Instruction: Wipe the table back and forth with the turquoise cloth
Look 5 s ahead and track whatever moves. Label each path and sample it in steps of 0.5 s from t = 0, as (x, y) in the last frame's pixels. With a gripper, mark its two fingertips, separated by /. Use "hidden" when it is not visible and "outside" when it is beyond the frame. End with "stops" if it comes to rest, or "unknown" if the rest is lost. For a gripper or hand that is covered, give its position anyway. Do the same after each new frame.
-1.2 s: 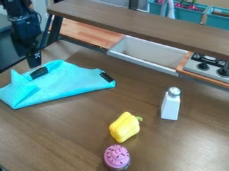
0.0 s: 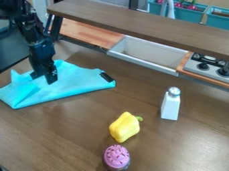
turquoise cloth: (52, 85) (53, 87) (53, 89) (54, 102) (52, 118) (56, 107) (60, 97) (63, 86) (63, 83) (60, 92) (55, 107)
yellow bell pepper: (125, 127) (125, 127) (125, 127) (125, 127) (128, 132) (130, 134) (131, 137) (132, 139) stops
black robot gripper: (53, 83)/(39, 75) (58, 88)/(45, 79) (63, 92)/(50, 84) (65, 108)/(53, 97) (63, 126)/(52, 112) (67, 114)/(55, 102) (71, 101)/(59, 91) (74, 89)/(62, 81) (75, 85)/(62, 78) (71, 95)/(59, 87) (66, 112)/(54, 100)

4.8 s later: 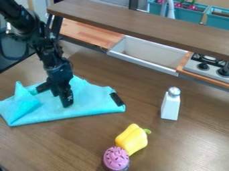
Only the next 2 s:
turquoise cloth: (57, 102) (52, 114) (48, 121) (54, 106) (60, 92)
black robot gripper: (68, 106)/(56, 96) (63, 120)/(52, 107) (60, 129)/(49, 115) (66, 112)/(54, 100) (72, 95)/(60, 86)

